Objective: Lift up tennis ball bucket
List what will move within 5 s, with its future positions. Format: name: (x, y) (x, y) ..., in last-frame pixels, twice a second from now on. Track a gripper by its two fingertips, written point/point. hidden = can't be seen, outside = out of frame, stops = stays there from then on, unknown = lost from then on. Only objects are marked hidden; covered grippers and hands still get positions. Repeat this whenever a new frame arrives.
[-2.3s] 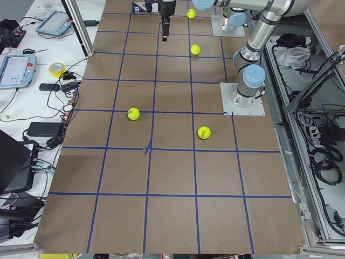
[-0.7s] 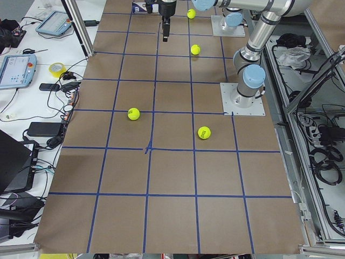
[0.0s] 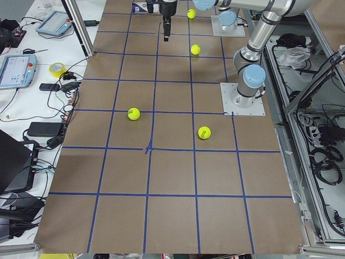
white and blue tennis ball can: (145, 8) (145, 8) (145, 8) (145, 7) (144, 6) (144, 5) (143, 12) (143, 22) (144, 32) (150, 52) (152, 57)
robot's left gripper: (166, 42)/(165, 31) (166, 41)/(165, 30) (164, 42)/(164, 31) (165, 42)/(165, 31) (165, 44)/(165, 32) (165, 45)/(165, 33) (165, 46)/(165, 35) (164, 50)/(163, 38) (162, 58)/(161, 45) (161, 62)/(159, 50) (160, 63)/(158, 50)
robot's right gripper: outside (142, 5)/outside (143, 12)/(145, 6) (145, 14)/(146, 8) (145, 13)/(146, 8) (144, 12)/(145, 8) (140, 12)/(139, 7) (143, 29)/(139, 25) (150, 46)/(143, 44) (157, 57)/(148, 56) (159, 63)/(150, 62)

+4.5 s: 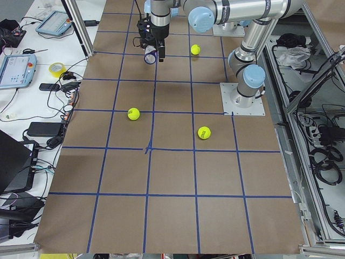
white and blue tennis ball can: (150, 53) (152, 57) (154, 61) stops
robot's left gripper: (161, 63)/(159, 50) (160, 63)/(158, 50) (160, 63)/(158, 50) (160, 62)/(158, 50) (159, 60)/(157, 47) (159, 60)/(157, 46) (158, 65)/(156, 50) (156, 69)/(154, 54) (153, 72)/(152, 58) stops
robot's right gripper: (157, 58)/(149, 57) (159, 63)/(150, 62) (161, 64)/(149, 62) (159, 53)/(147, 50) (154, 20)/(143, 15) outside outside outside outside outside outside

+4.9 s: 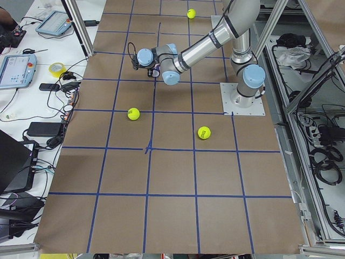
white and blue tennis ball can: (155, 63) (155, 63) (155, 63) (153, 63) (148, 60) (142, 58) (138, 57) (135, 56) (132, 56) (133, 58) (133, 59)
robot's left gripper: (152, 73)/(152, 59) (153, 72)/(153, 58) (154, 72)/(154, 58) (154, 68)/(154, 62) (147, 60)/(146, 58) (137, 49)/(137, 49) (129, 43)/(129, 43) (130, 44)/(130, 44) (132, 45)/(132, 45) (133, 45)/(133, 42) (132, 39)/(133, 30)

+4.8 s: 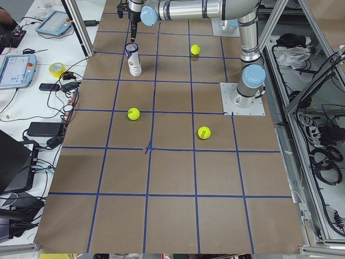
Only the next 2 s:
robot's left gripper: (133, 43)/(133, 35) (134, 35)/(134, 25) (138, 41)/(139, 30) (152, 46)/(152, 35) (157, 47)/(158, 36)

